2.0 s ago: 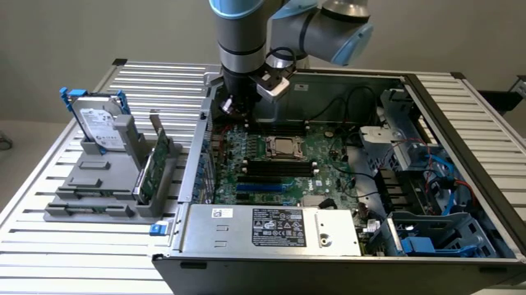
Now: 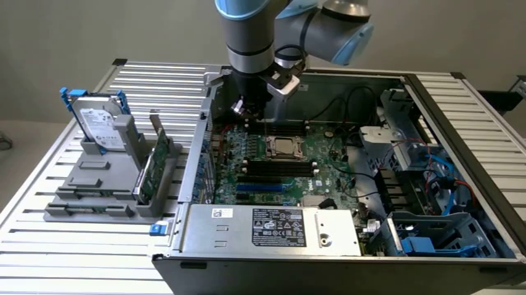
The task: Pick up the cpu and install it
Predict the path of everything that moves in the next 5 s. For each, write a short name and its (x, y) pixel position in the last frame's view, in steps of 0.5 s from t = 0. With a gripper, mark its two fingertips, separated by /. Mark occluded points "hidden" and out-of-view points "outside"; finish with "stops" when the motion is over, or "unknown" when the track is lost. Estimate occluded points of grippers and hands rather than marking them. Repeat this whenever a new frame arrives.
gripper: (259, 117)/(260, 117) (264, 117)/(264, 117) (267, 117)/(267, 117) (267, 118)/(268, 118) (267, 119)/(268, 118) (267, 122)/(267, 121) (267, 123)/(268, 123) stops

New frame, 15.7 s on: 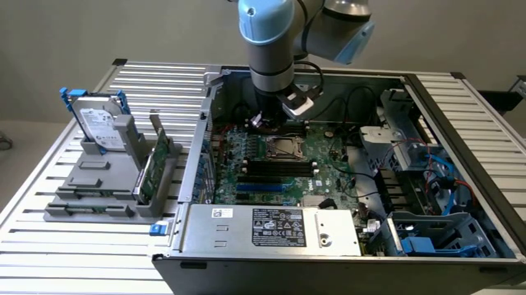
metal CPU socket lever: (285, 134) (285, 134) (285, 133) (285, 132) (284, 131) (283, 130) (281, 129) (280, 128) stops
gripper: (279, 133)/(279, 132) (279, 133)/(279, 133) (279, 133)/(279, 132) (279, 132)/(279, 132) (278, 131)/(278, 131) (277, 130)/(278, 130) (276, 127)/(276, 127) (272, 126)/(272, 126) stops

